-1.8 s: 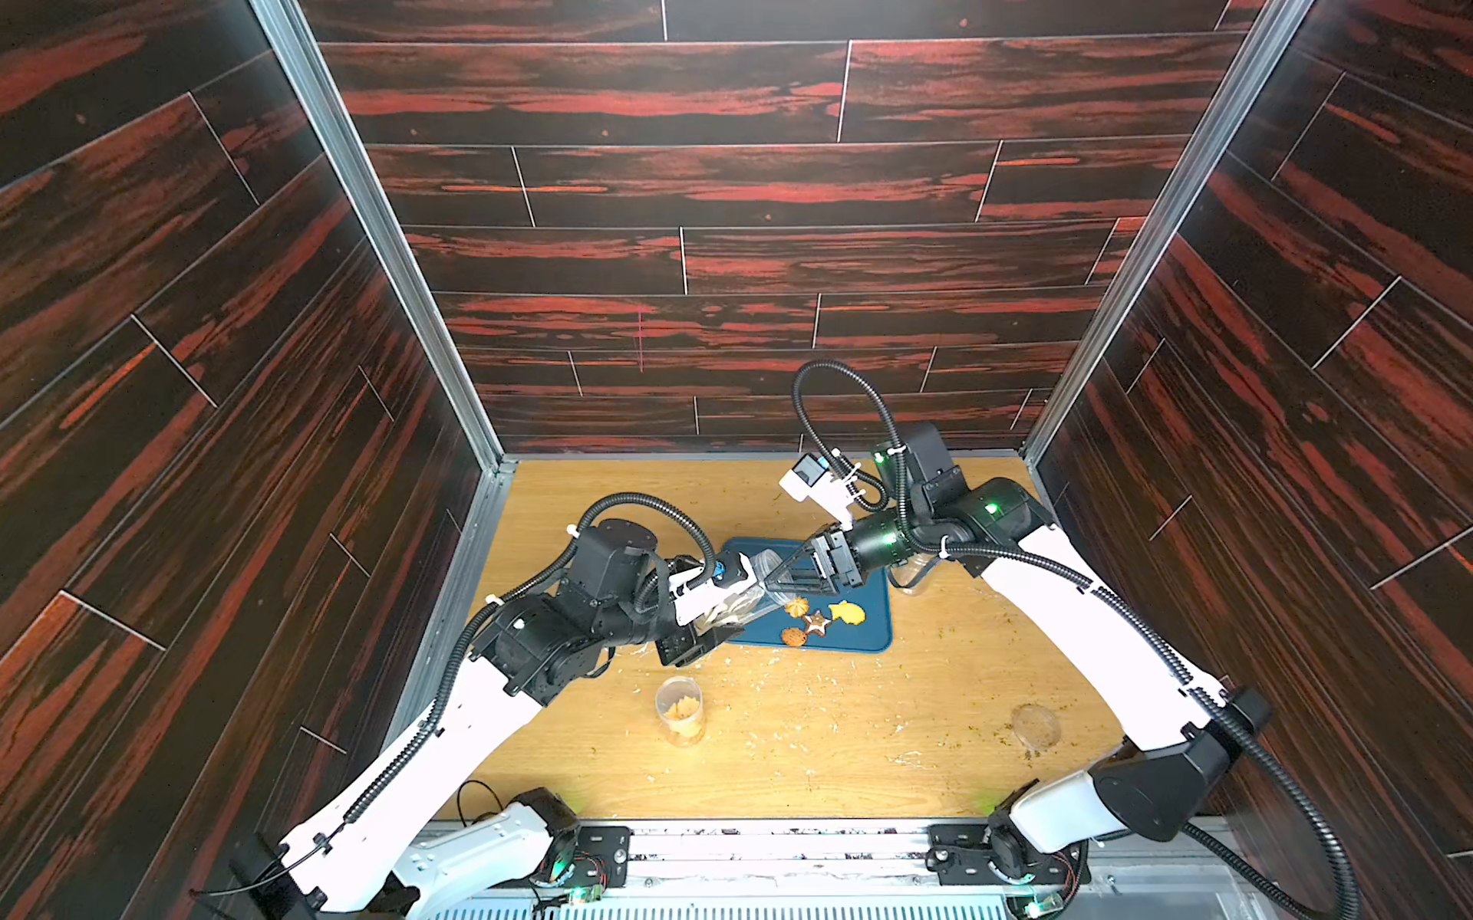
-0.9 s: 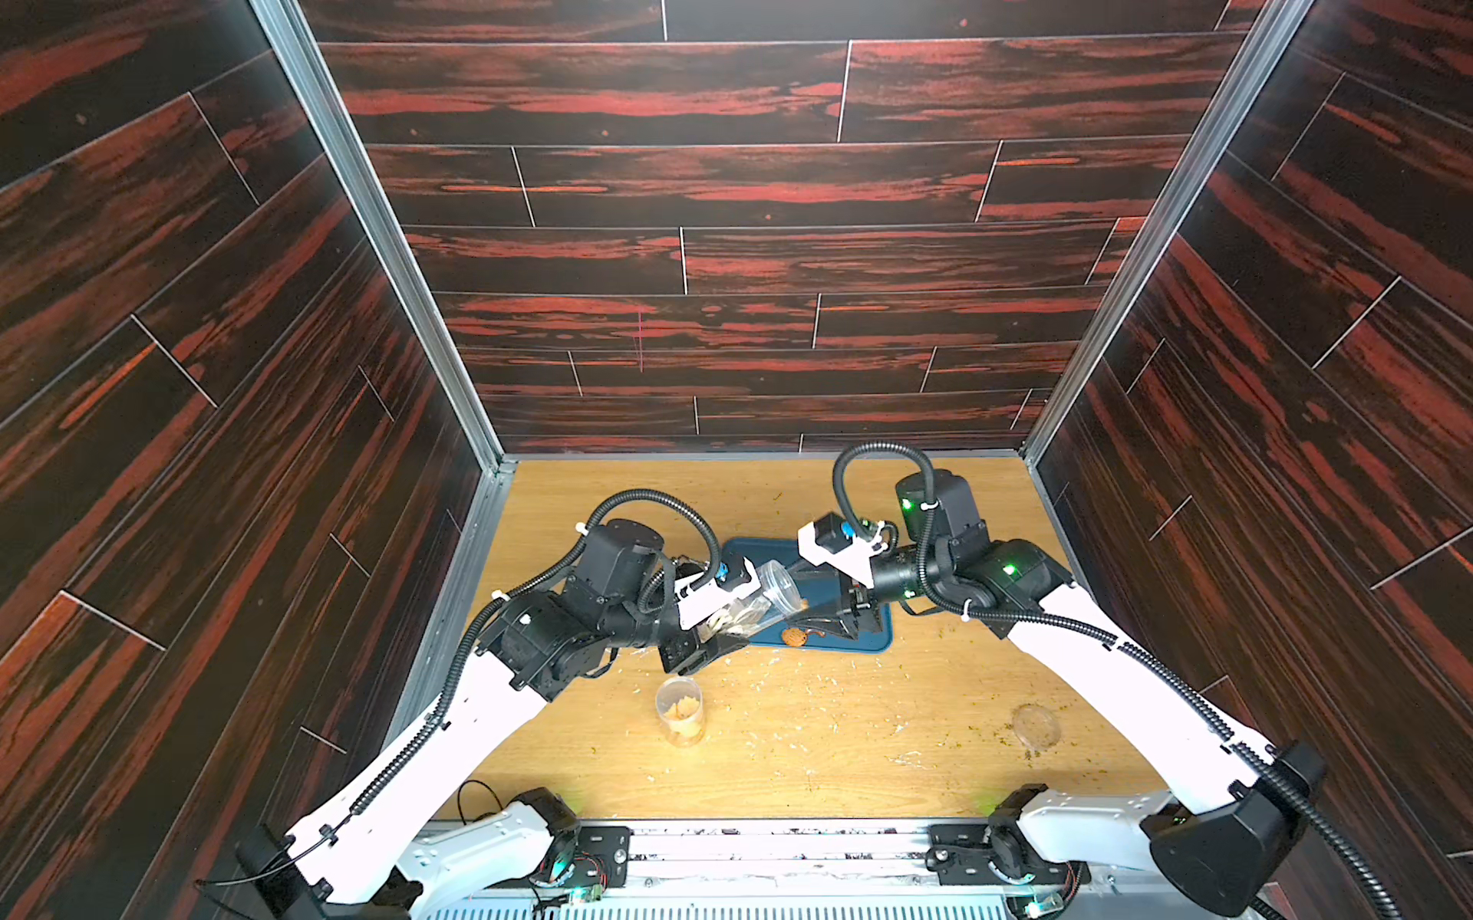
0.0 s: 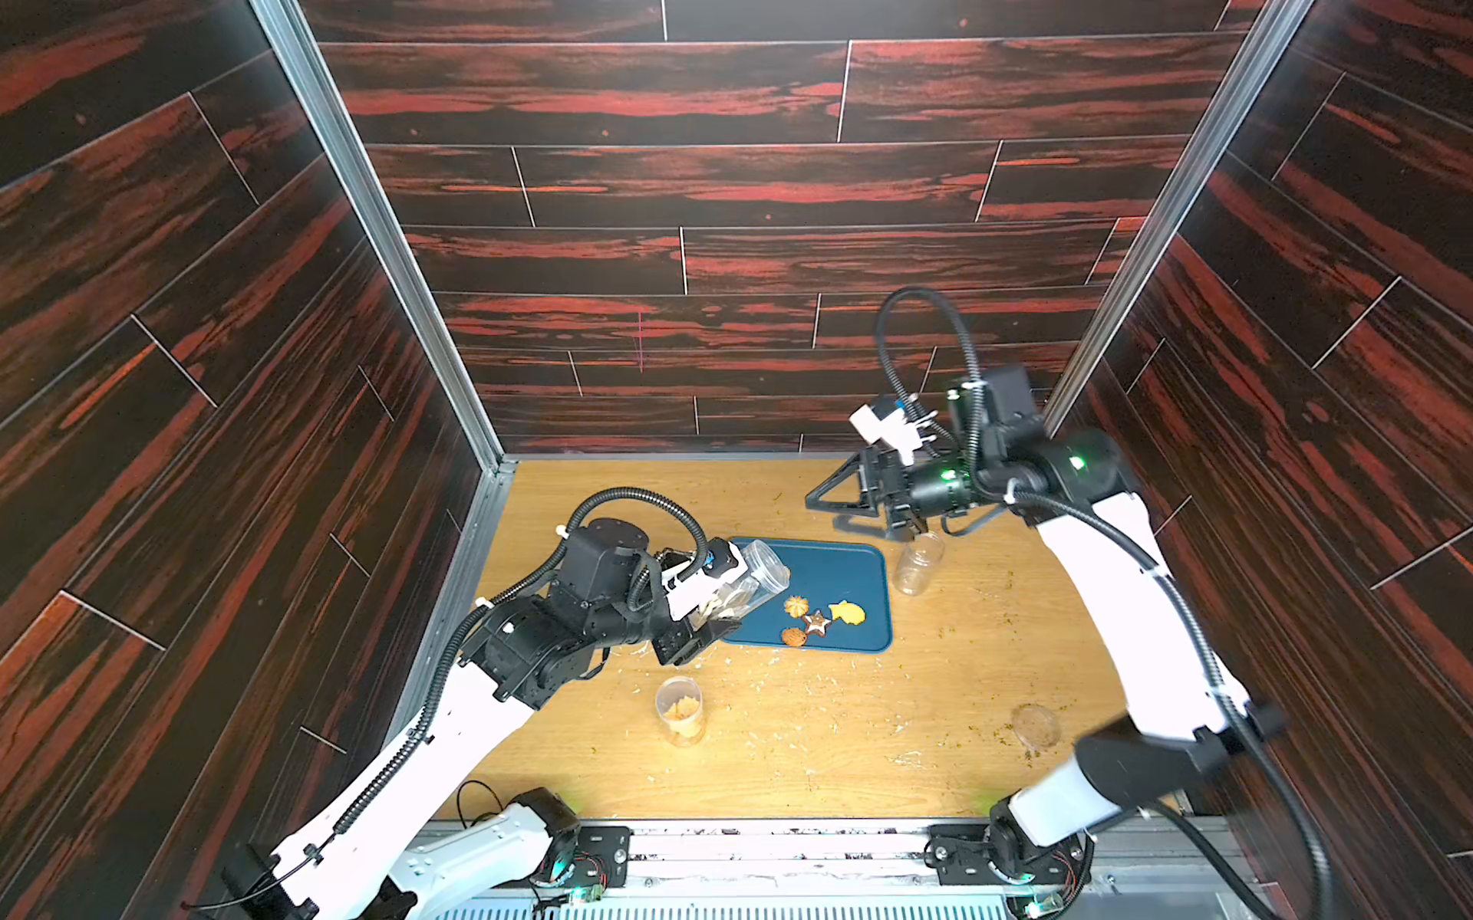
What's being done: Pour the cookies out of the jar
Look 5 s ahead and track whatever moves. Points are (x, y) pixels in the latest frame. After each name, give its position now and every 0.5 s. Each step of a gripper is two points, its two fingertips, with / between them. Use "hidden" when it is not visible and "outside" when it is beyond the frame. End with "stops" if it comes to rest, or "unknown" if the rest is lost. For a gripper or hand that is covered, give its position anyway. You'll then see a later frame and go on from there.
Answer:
robot's right gripper: (806, 503)/(834, 525) (750, 559)/(793, 583) (748, 551)/(787, 573) (741, 558)/(778, 579) (745, 562)/(775, 578) (759, 586)/(776, 579) (775, 619)/(777, 578) (787, 619)/(786, 577) (839, 451)/(879, 445) (805, 512)/(842, 553) (788, 519)/(825, 569)

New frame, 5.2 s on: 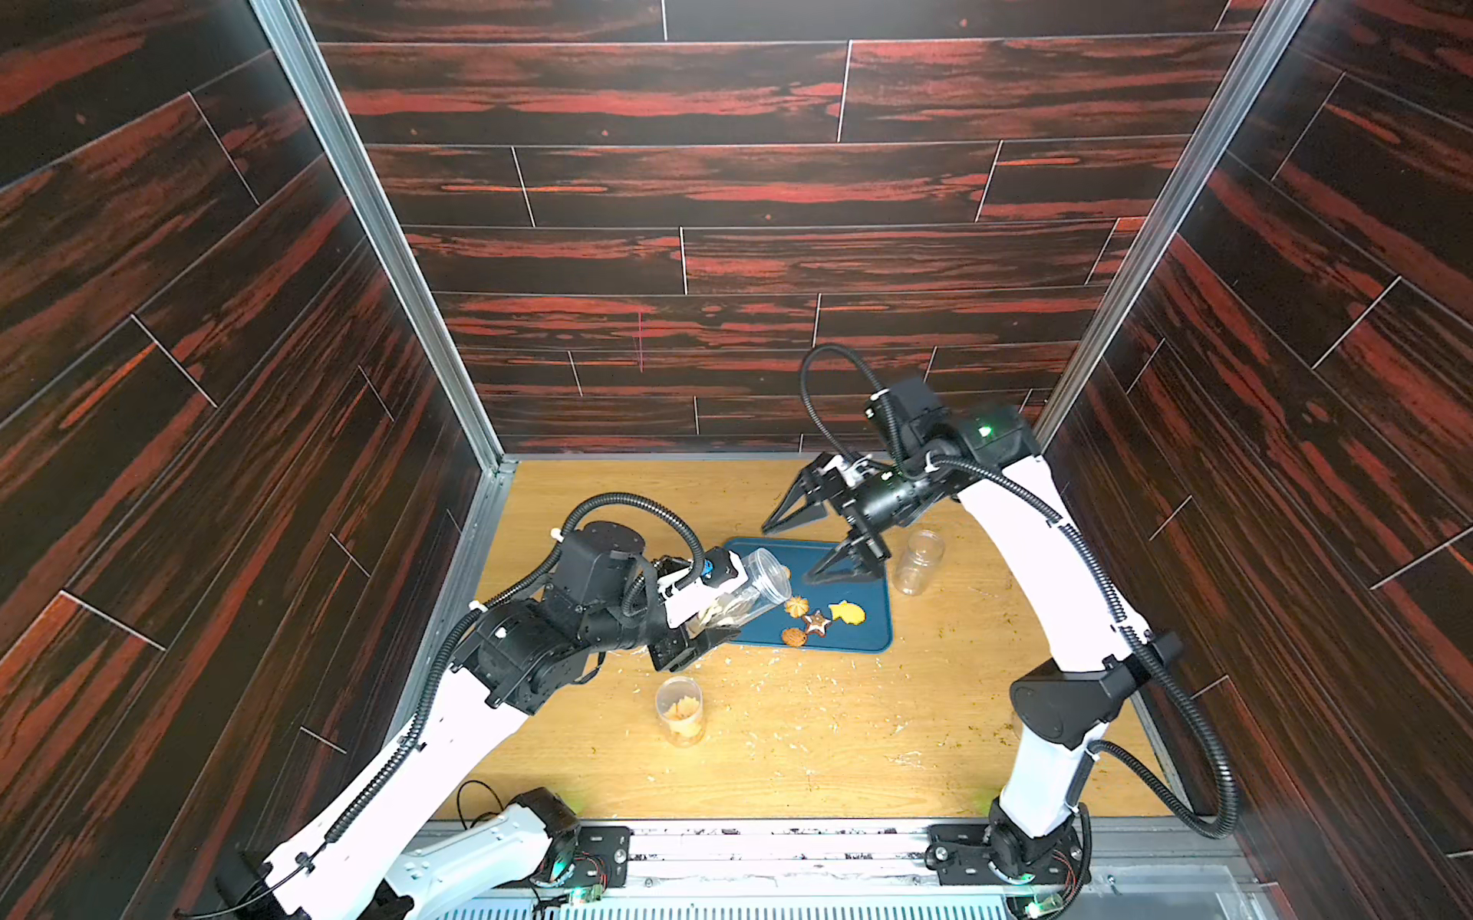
clear round lid: (769, 573) (771, 577) (773, 580) (773, 580) (774, 580) (775, 582) (777, 585) stops
robot's right gripper: (765, 531)/(805, 579) (753, 557)/(792, 595) (751, 564)/(788, 599) (749, 564)/(788, 600) (749, 567)/(784, 599) (749, 568)/(780, 596) (753, 578)/(778, 592) (773, 609)/(778, 581) (779, 628)/(778, 581) (785, 632)/(784, 580) (781, 597)/(792, 535)

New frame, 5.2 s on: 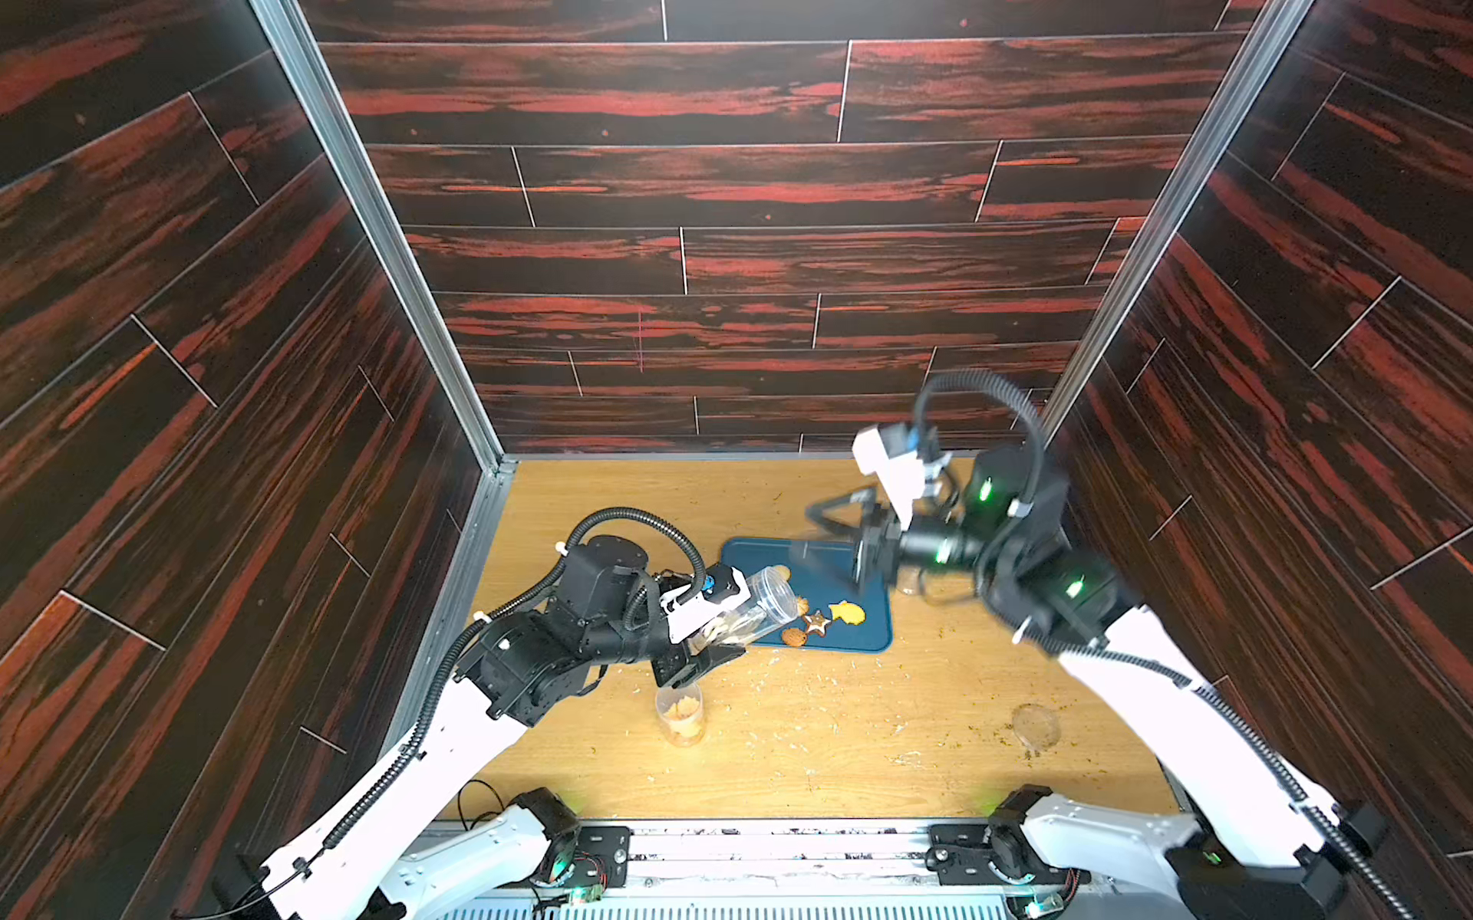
clear round lid: (778, 593) (776, 589) (778, 593) (778, 593) (778, 595) (778, 596) (783, 598) (805, 577) (838, 568) (891, 602) (931, 655)
robot's right gripper: (790, 543)/(807, 511) (773, 532)/(815, 565) (755, 580)/(801, 610) (751, 584)/(791, 611) (745, 579)/(788, 607) (749, 579)/(785, 603) (752, 586)/(781, 599) (791, 551)/(811, 554) (826, 550)/(854, 555) (870, 589)/(905, 595) (922, 659)/(961, 668)

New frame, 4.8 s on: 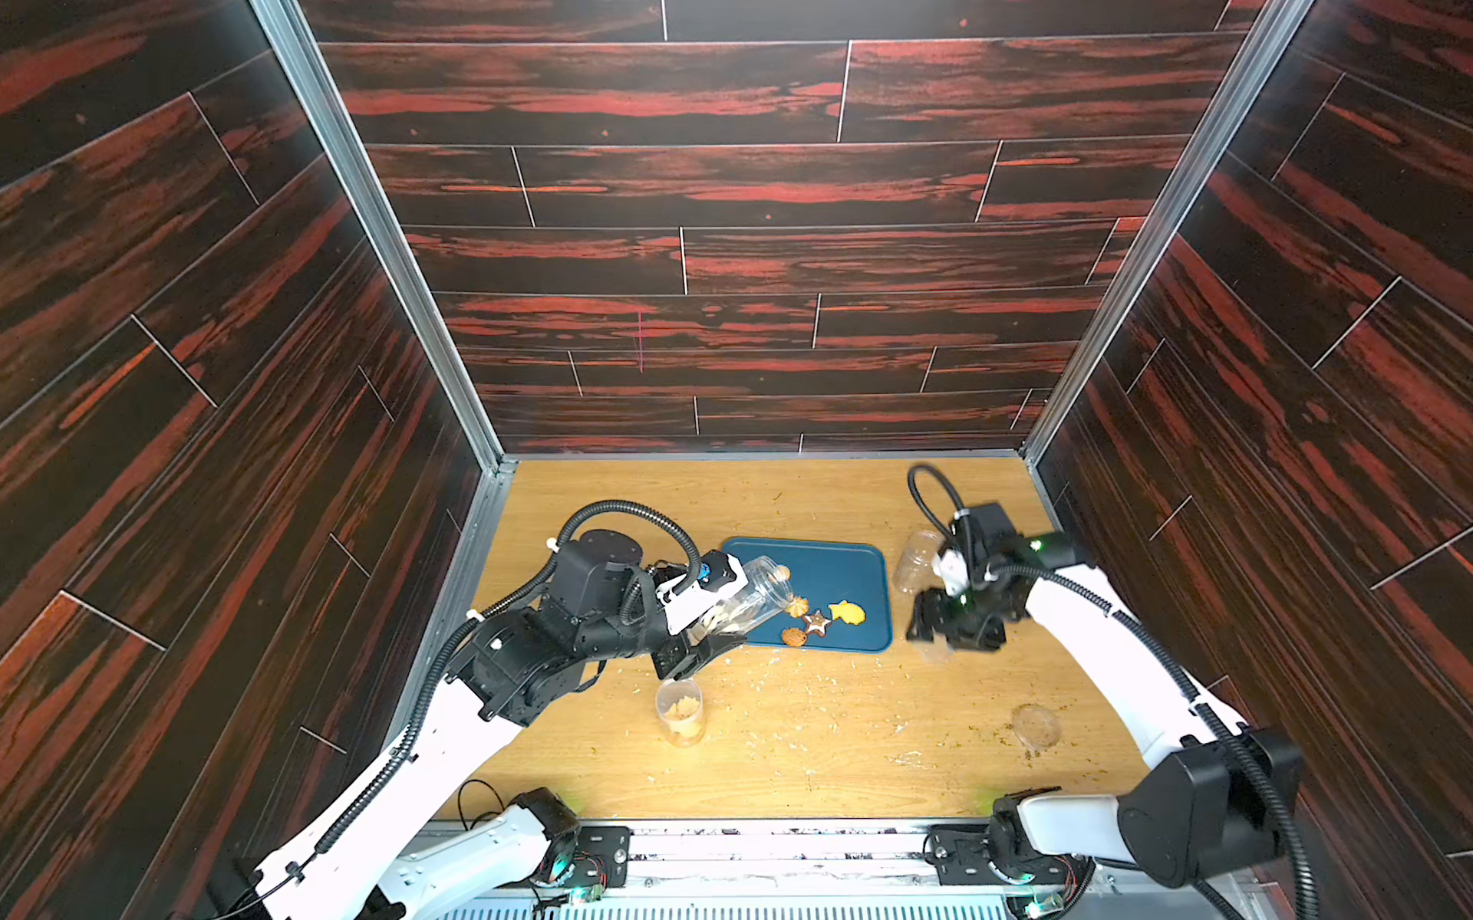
clear round lid: (930, 639) (923, 671) (912, 697) (900, 714) stops
robot's right gripper: (910, 637)/(949, 645) (920, 673)/(959, 684) (905, 696)/(942, 708) (872, 708)/(911, 716) (879, 717)/(920, 724) (876, 718)/(926, 726) (873, 631)/(925, 640) (874, 541)/(927, 540) (866, 540)/(912, 524) (880, 520)/(930, 504) (868, 506)/(922, 496)

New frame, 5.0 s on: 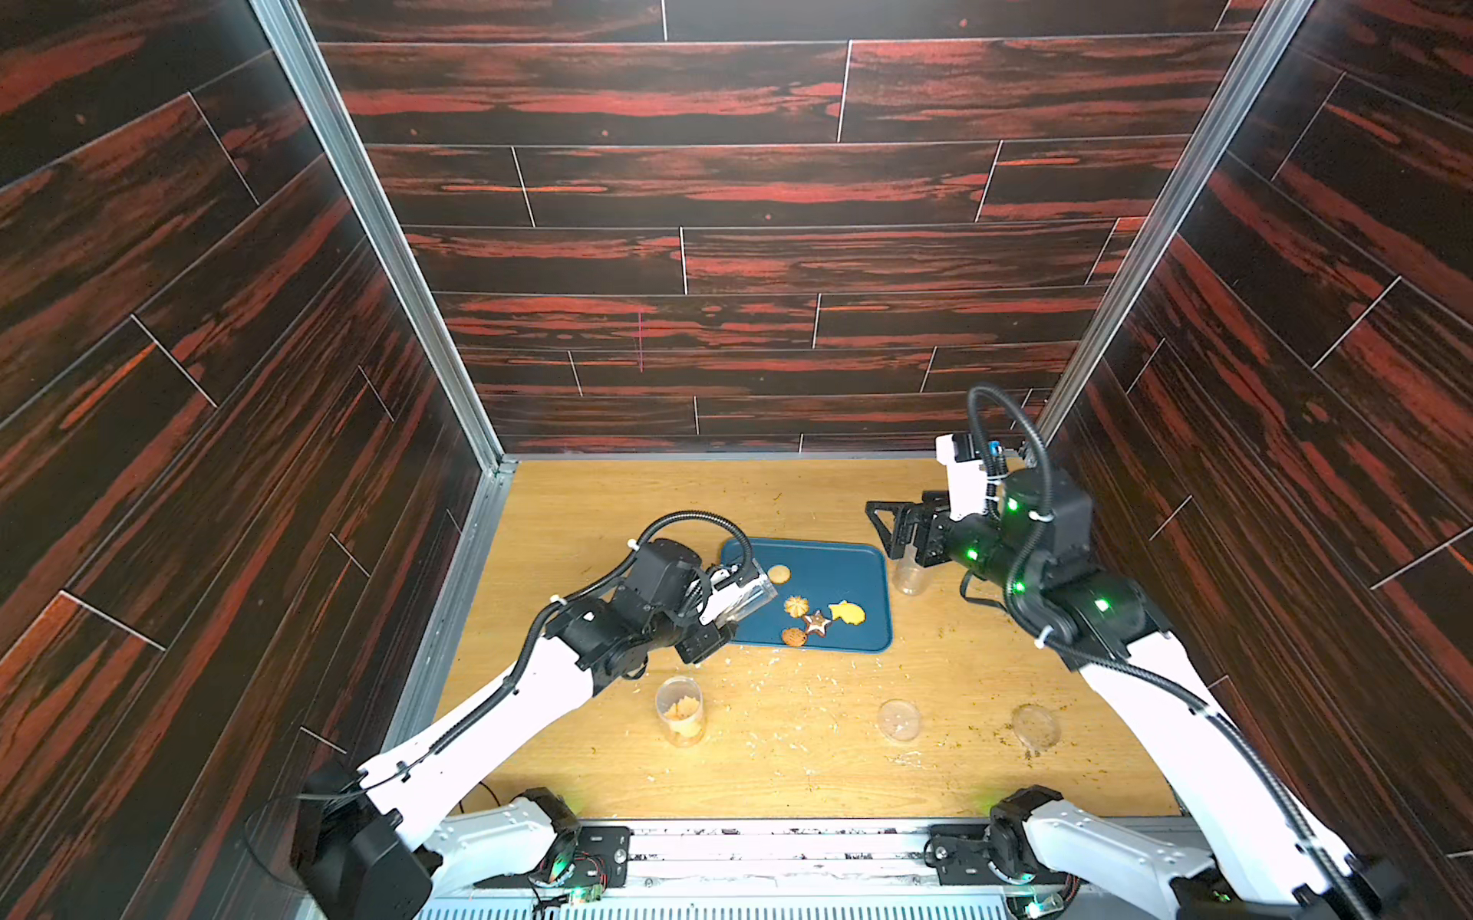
robot's left gripper: (713, 590)/(736, 627) (721, 588)/(738, 627) (726, 599)/(741, 637) (723, 607)/(736, 644) (731, 595)/(749, 629) (720, 602)/(742, 633) (721, 602)/(748, 629) (727, 611)/(756, 634) (733, 622)/(766, 636) (747, 623)/(783, 620) (764, 638)/(796, 619)
robot's right gripper: (868, 506)/(922, 496) (856, 527)/(907, 526) (856, 538)/(904, 541) (859, 539)/(906, 543) (859, 540)/(906, 545) (859, 545)/(904, 550) (863, 551)/(908, 557) (863, 552)/(908, 559) (861, 564)/(905, 574) stops

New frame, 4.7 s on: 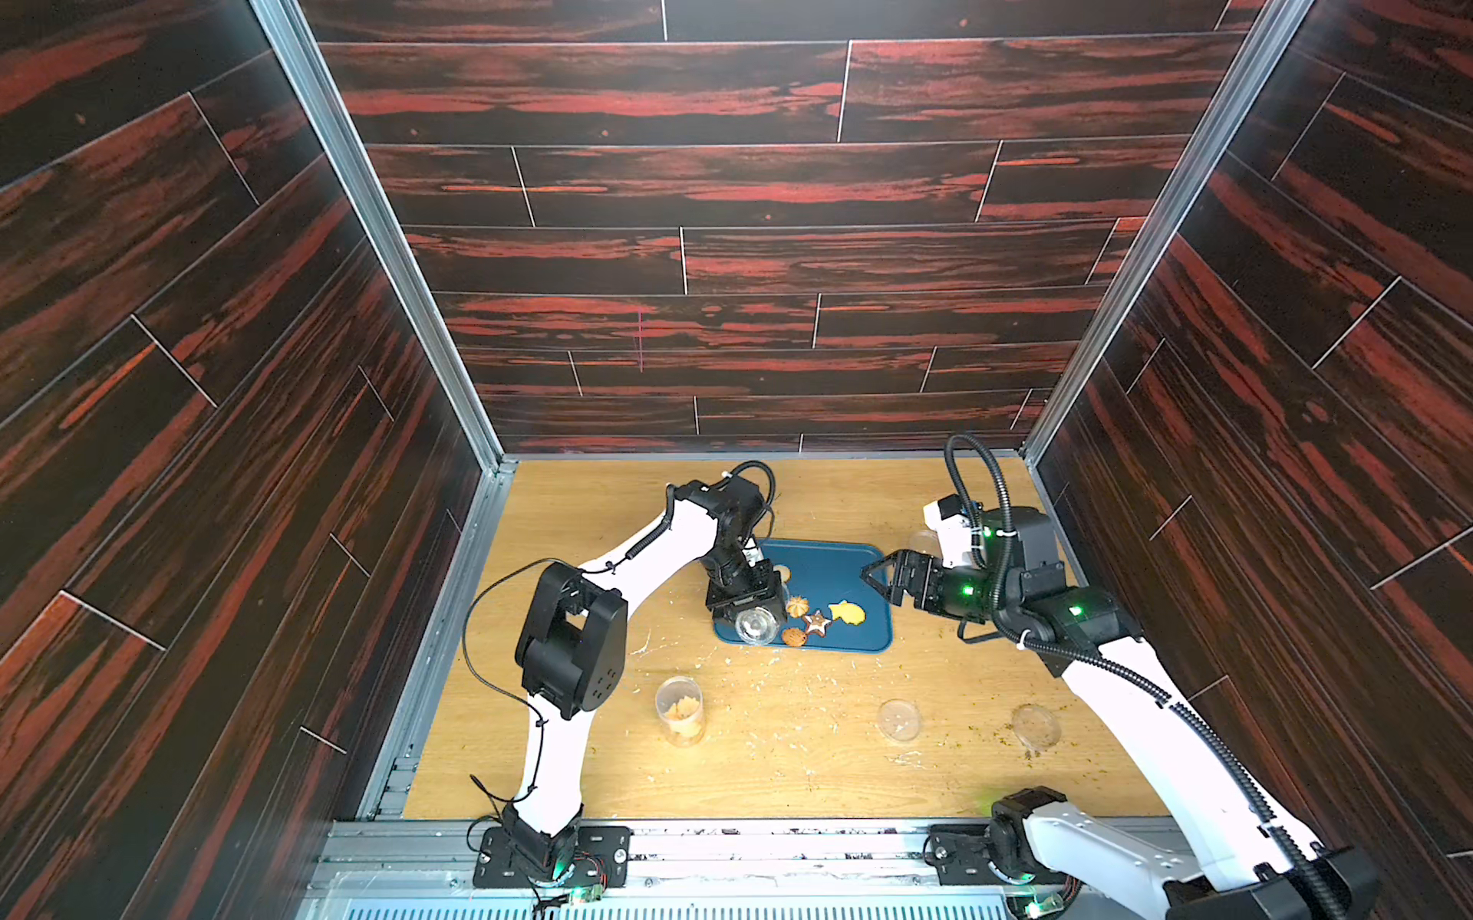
clear plastic jar: (755, 616) (768, 611) (775, 597) (773, 586) (775, 574) (785, 563) (792, 549) (780, 551) (772, 563) (773, 550) (765, 544)
robot's left gripper: (751, 630)/(786, 620) (774, 634)/(801, 609) (781, 611)/(797, 577) (784, 595)/(787, 557) (787, 586)/(785, 547) (804, 569)/(800, 530) (806, 562)/(822, 527) (776, 584)/(807, 572) (751, 588)/(782, 580) (758, 561)/(783, 578) (758, 553)/(783, 573)
robot's right gripper: (862, 572)/(904, 584) (864, 574)/(906, 587) (866, 574)/(908, 588) (866, 576)/(907, 592) (864, 573)/(904, 591) (864, 572)/(903, 591) (864, 574)/(904, 591) (863, 566)/(904, 582) (860, 568)/(901, 582) (853, 555)/(893, 570) (840, 527)/(878, 544)

